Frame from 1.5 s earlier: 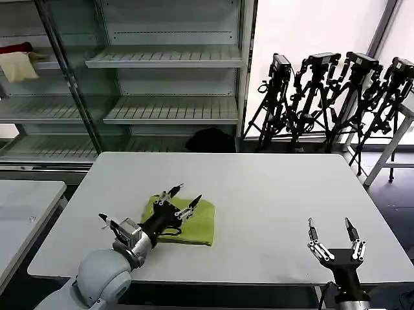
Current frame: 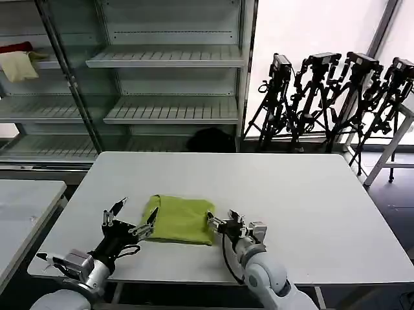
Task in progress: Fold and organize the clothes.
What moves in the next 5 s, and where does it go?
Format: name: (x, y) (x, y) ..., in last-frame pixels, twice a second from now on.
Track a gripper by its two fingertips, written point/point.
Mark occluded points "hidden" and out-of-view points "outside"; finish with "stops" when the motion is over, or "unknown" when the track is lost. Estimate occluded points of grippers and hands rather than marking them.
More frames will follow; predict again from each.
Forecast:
folded green garment: (179, 220) (178, 220) (180, 219) (194, 214) (217, 208) (224, 207) stops
robot's left gripper: (130, 198)/(156, 206) (128, 199)/(155, 207) (130, 200)/(156, 208) (130, 200)/(156, 208) (130, 200)/(157, 208) (133, 201)/(159, 209) (135, 205)/(161, 212) (133, 208)/(159, 215) (132, 209)/(160, 216) (129, 210)/(156, 216) (122, 214)/(149, 219)
robot's right gripper: (207, 208)/(227, 207) (206, 207)/(206, 207) (207, 207)/(207, 207) (217, 194)/(217, 194) (236, 185)/(255, 184) (254, 184)/(274, 181) (303, 186)/(329, 185) (335, 224)/(369, 227) (335, 234)/(372, 237) (334, 238)/(370, 240) (333, 237)/(369, 240)

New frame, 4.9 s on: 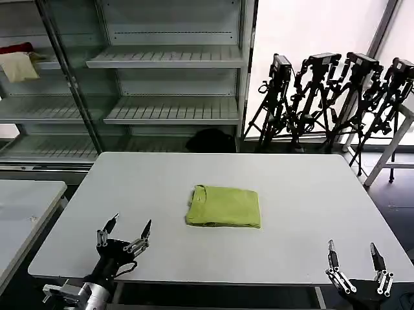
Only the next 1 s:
robot's left gripper: (123, 213)/(150, 218) (108, 214)/(137, 218) (107, 215)/(135, 219)

